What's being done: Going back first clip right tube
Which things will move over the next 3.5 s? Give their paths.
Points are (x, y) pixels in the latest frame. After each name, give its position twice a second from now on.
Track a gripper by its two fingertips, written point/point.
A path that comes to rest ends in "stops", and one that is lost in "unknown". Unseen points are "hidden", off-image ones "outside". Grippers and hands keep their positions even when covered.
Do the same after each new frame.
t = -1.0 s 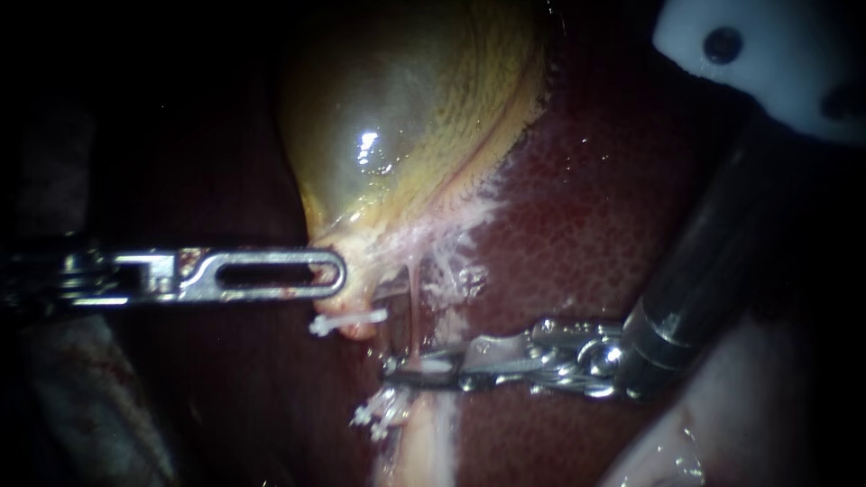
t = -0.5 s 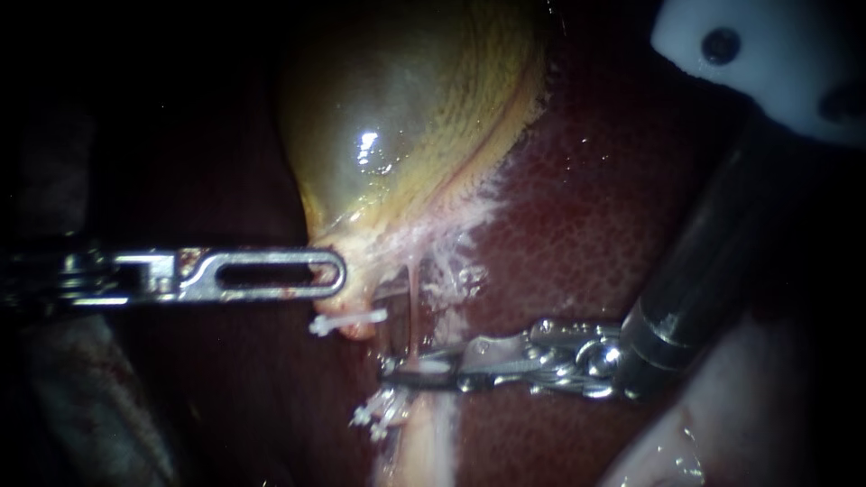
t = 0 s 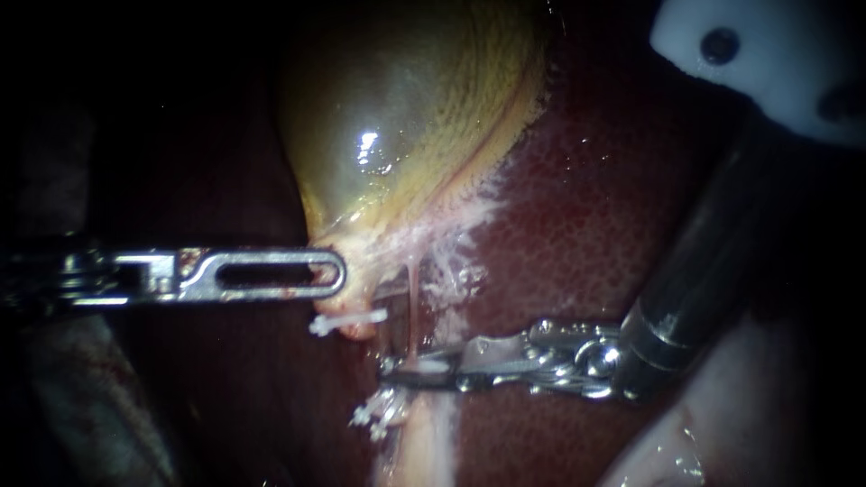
white surgical clip: (419, 367) (425, 371) (426, 370) (422, 369) (425, 369) (430, 369) (440, 366) (448, 363)
yellow-green gallbladder: (403, 119) (403, 119) (403, 119) (403, 119) (403, 119) (409, 119) (419, 115) (428, 111)
left gripper: (345, 272)/(341, 277) (345, 272)/(341, 277) (345, 272)/(341, 277) (344, 272)/(340, 277) (344, 272)/(340, 277) (355, 273)/(350, 279) (380, 267)/(376, 273) (401, 262)/(396, 269)
right gripper: (383, 364)/(382, 380) (398, 360)/(388, 391) (401, 347)/(392, 394) (436, 313)/(426, 371) (498, 271)/(490, 340) (524, 256)/(517, 327) stops

